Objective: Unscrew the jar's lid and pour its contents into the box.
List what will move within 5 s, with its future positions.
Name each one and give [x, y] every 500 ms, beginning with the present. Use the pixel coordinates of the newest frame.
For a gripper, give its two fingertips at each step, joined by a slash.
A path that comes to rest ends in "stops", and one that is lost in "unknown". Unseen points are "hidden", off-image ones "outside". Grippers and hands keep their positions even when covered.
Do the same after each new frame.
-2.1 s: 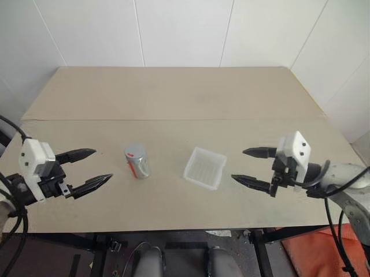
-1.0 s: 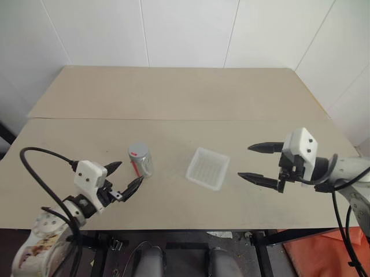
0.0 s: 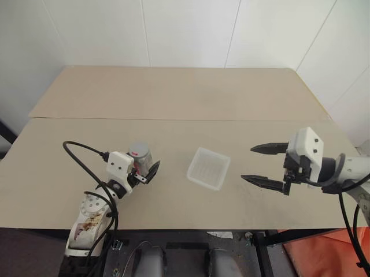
silver jar with red stripe: [142, 162] [142, 162] [141, 157] [137, 134] [167, 135] [171, 135] [175, 136] [176, 141] [166, 144] [160, 133] [167, 132]
grey lid with red mark: [139, 151] [139, 151] [138, 143] [131, 117] [164, 116] [169, 116] [173, 117] [174, 123] [163, 126] [157, 115] [165, 114]
left gripper: [136, 150]/[160, 160] [137, 147]/[163, 157] [140, 142]/[155, 148] [148, 121]/[156, 132] [180, 123]/[184, 136] [184, 125]/[188, 138] [188, 126]/[191, 140] [190, 135]/[192, 150] [182, 136]/[183, 152] [177, 123]/[177, 137] [184, 122]/[185, 136]
right gripper: [250, 149]/[240, 176] [250, 149]/[240, 176] [244, 144]/[235, 170] [219, 112]/[206, 137] [181, 102]/[168, 126] [174, 105]/[162, 124] [166, 109]/[157, 123] [161, 114]/[163, 137] [155, 113]/[164, 142] [176, 93]/[166, 120] [164, 97]/[147, 121]

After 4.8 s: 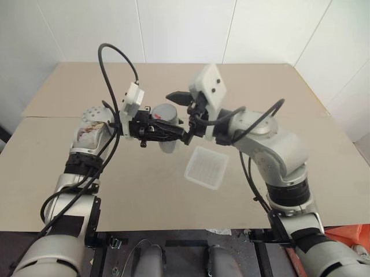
silver jar with red stripe: [166, 132] [168, 132] [167, 133] [167, 134] [164, 135] [154, 137] [156, 136] [158, 135] stops
grey lid with red mark: [164, 114] [165, 114] [165, 115] [165, 116] [162, 117] [151, 119] [153, 118] [155, 117] stops
left gripper: [184, 122]/[184, 136] [185, 122]/[185, 137] [185, 123]/[185, 138] [185, 125]/[184, 139] [182, 126]/[181, 140] [172, 128]/[171, 143] [173, 127]/[173, 141] [174, 126]/[175, 140] stops
right gripper: [165, 97]/[149, 121] [161, 97]/[146, 121] [160, 96]/[145, 121] [160, 96]/[145, 121] [163, 96]/[147, 121] [177, 94]/[164, 115] [169, 95]/[156, 118] [161, 97]/[147, 121] [161, 98]/[148, 123] [168, 101]/[155, 127] [160, 103]/[146, 129]

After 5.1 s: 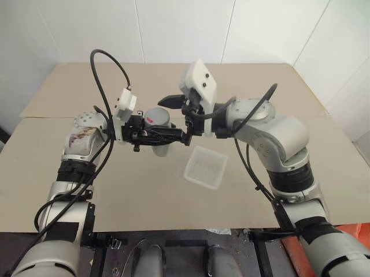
silver jar with red stripe: [160, 135] [160, 134] [158, 143] [162, 138] [171, 130] [183, 123] [208, 128] [210, 125] [172, 114] [175, 99] [208, 120]
grey lid with red mark: [157, 117] [157, 117] [172, 81] [265, 140] [258, 165] [255, 168] [259, 169] [258, 169] [255, 168] [259, 169] [261, 169]
clear plastic box: [206, 168] [206, 168] [206, 168] [206, 168] [206, 168] [206, 168] [209, 168] [210, 168] [207, 168] [210, 168] [214, 168]
left gripper: [176, 126]/[176, 140] [176, 126]/[176, 140] [174, 137]/[173, 150] [177, 130]/[178, 143] [184, 121]/[187, 134] [198, 109]/[197, 121] [221, 127]/[223, 132] [220, 122]/[225, 122] [171, 105]/[184, 117] [178, 83]/[188, 96] [220, 120]/[224, 122]
right gripper: [157, 103]/[144, 129] [153, 109]/[143, 125] [166, 73]/[156, 88] [264, 134]/[251, 143] [261, 157]/[245, 165] [250, 148]/[236, 164] [245, 149]/[233, 165] [245, 151]/[232, 167] [243, 149]/[230, 165] [243, 147]/[230, 162] [247, 140]/[233, 155]

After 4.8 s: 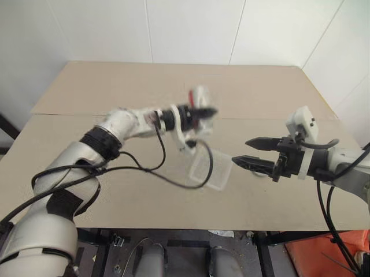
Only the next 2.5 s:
silver jar with red stripe: [201, 111] [219, 134] [196, 135] [174, 136] [159, 137] [157, 138]
clear plastic box: [210, 168] [219, 168] [218, 168] stops
left gripper: [213, 109]/[218, 111] [231, 137]/[234, 140] [202, 133]/[210, 136] [172, 128]/[187, 133] [152, 129]/[172, 136] [139, 145]/[158, 158]
right gripper: [245, 143]/[231, 159] [251, 136]/[236, 151] [251, 136]/[237, 151] [251, 136]/[237, 152] [250, 137]/[238, 154] [251, 145]/[239, 162]

